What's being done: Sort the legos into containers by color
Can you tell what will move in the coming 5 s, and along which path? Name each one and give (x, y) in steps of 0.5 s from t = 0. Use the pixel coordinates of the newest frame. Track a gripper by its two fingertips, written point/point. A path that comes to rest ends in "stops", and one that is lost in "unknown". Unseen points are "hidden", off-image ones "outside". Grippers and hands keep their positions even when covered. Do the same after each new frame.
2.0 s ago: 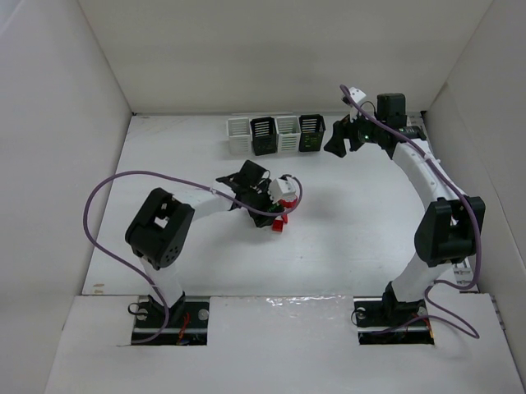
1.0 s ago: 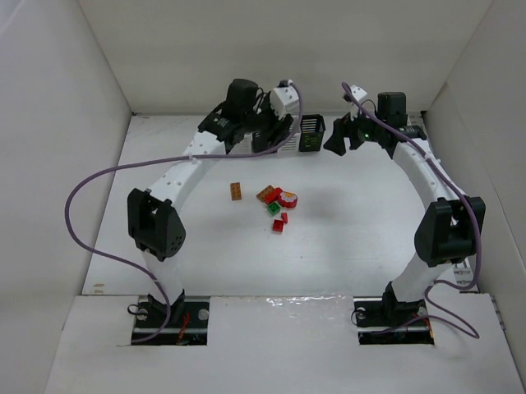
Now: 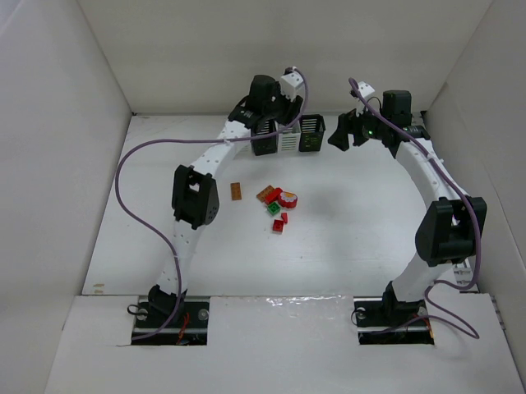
robot's left gripper: (291, 108)/(300, 115) (289, 113)/(298, 119) (280, 106)/(299, 118) (229, 76)/(253, 81) (171, 86)/(201, 87) (178, 102)/(206, 103) (183, 104)/(209, 106) stops
robot's right gripper: (328, 140)/(344, 130) (329, 140)/(344, 131) (328, 140)/(343, 130) (290, 174)/(296, 163) (259, 211)/(267, 200) (263, 220)/(278, 207) (267, 215)/(284, 202) (263, 216)/(279, 203) (262, 219)/(278, 205) (267, 216)/(285, 203) (266, 220)/(278, 209)

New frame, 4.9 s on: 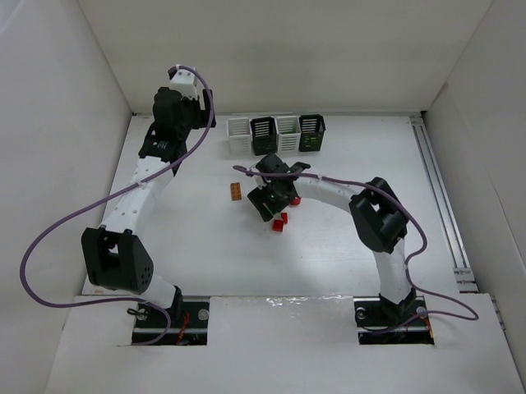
robot's left gripper: (186, 105)/(211, 107) (184, 105)/(211, 107) (193, 118)/(223, 122) (192, 124)/(222, 127) (193, 126)/(222, 129) (195, 128)/(224, 131) (213, 172)/(242, 177) (222, 184)/(246, 186) (226, 188)/(248, 189) (230, 193)/(245, 193) (236, 192)/(243, 192)
robot's right gripper: (265, 219)/(279, 208) (269, 216)/(276, 210) (290, 143)/(297, 137) (288, 133)/(296, 130) (287, 123)/(295, 119) (283, 126)/(299, 118) (281, 121)/(300, 112) (300, 125)/(319, 117) stops

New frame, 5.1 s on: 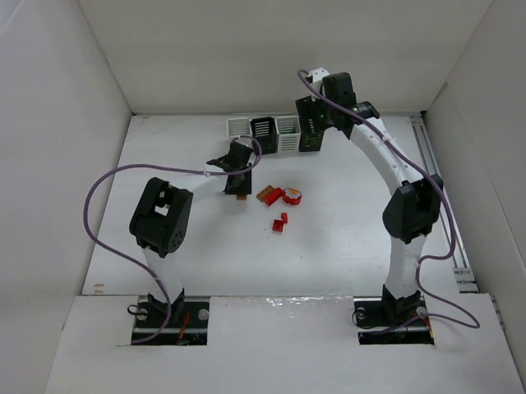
orange flat lego plate: (242, 191) (265, 137) hidden hidden (264, 131) hidden hidden hidden hidden hidden hidden
long red lego brick: (274, 196) (274, 196) (274, 196) (274, 196) (274, 196) (274, 196) (274, 196) (276, 198) (279, 199) (289, 203) (289, 203)
robot's left gripper: (239, 191)/(247, 192) (261, 130)/(269, 130) (260, 113)/(267, 113) (260, 115)/(268, 115) (254, 116)/(270, 118) (215, 89)/(242, 85) (146, 94)/(177, 85) (143, 116)/(173, 107) (146, 116)/(175, 107) (150, 120)/(179, 111) (158, 119)/(186, 114)
robot's right gripper: (302, 126)/(322, 118) (316, 119)/(337, 112) (321, 118)/(342, 112) (320, 120)/(341, 113) (318, 120)/(339, 114) (308, 139)/(320, 125) (256, 182)/(258, 168) (262, 179)/(269, 168) (274, 193)/(280, 181) (280, 198)/(286, 180) (273, 195)/(269, 174)

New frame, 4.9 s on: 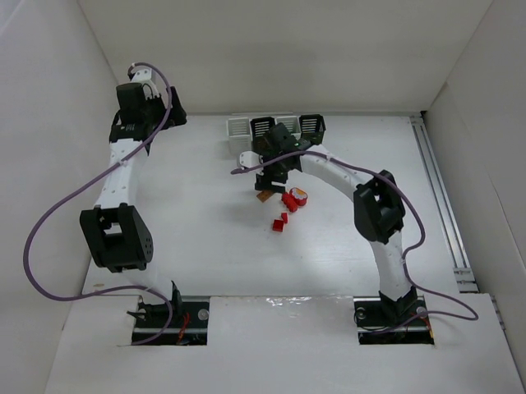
orange flat lego plate: (265, 194) (265, 194) (265, 194) (266, 196) hidden (261, 194) (270, 117) (267, 98) (262, 103) (259, 112) hidden
robot's left gripper: (156, 118)/(185, 113) (155, 123)/(182, 118) (149, 124)/(175, 118) (146, 132)/(171, 124) (145, 133)/(170, 125) (148, 139)/(174, 132) (153, 132)/(181, 128) (153, 125)/(181, 121) (160, 128)/(187, 126) (161, 128)/(188, 127) (170, 129)/(196, 130)
robot's right gripper: (271, 192)/(270, 172) (275, 199)/(267, 180) (273, 199)/(261, 182) (274, 201)/(266, 192) (276, 203)/(268, 196) (271, 206)/(267, 200) (265, 123)/(269, 116) (263, 100)/(269, 96) (259, 109)/(265, 106) (256, 115)/(262, 112) (255, 117)/(265, 112)

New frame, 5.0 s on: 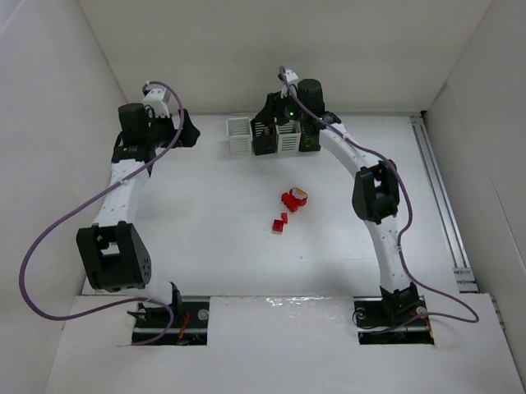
robot's left gripper: (173, 130)/(200, 132) (265, 157)/(279, 177) (294, 162)/(309, 183) (293, 179)/(313, 196) (294, 188)/(315, 205) (288, 191)/(309, 207) (294, 193)/(306, 203) (287, 178)/(300, 187) (238, 112)/(255, 117) (226, 116)/(242, 119) (229, 117)/(244, 121)
robot's right gripper: (255, 117)/(266, 113) (352, 74)/(370, 72) (359, 116)/(377, 114) (361, 115)/(380, 113) (360, 115)/(379, 113) (359, 115)/(378, 113) (357, 118)/(375, 116) (356, 118)/(373, 116) (343, 117)/(360, 114) (340, 116)/(357, 112) (338, 115)/(356, 112)

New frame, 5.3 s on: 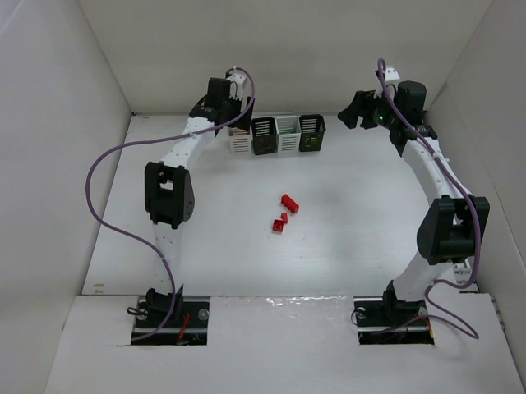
long red lego brick: (290, 204) (290, 204) (290, 204) (290, 204) (285, 192) (263, 128) (241, 99) (229, 103) (232, 109) (234, 132) (235, 132)
robot's left gripper: (226, 117)/(249, 123) (211, 93)/(239, 96) (155, 101)/(187, 96) (157, 114)/(188, 110) (157, 115)/(189, 112) (156, 120)/(187, 116) (151, 129)/(183, 125) (151, 133)/(183, 130) (151, 133)/(183, 131) (154, 135)/(185, 133) (160, 134)/(190, 133)
robot's right gripper: (338, 115)/(356, 111) (309, 150)/(319, 140) (282, 209)/(293, 199) (286, 207)/(298, 199) (290, 207)/(294, 203) (265, 121)/(270, 117) (237, 115)/(241, 112) (225, 109)/(230, 106) (228, 115)/(233, 112) (234, 116)/(240, 113) (234, 124)/(245, 117)

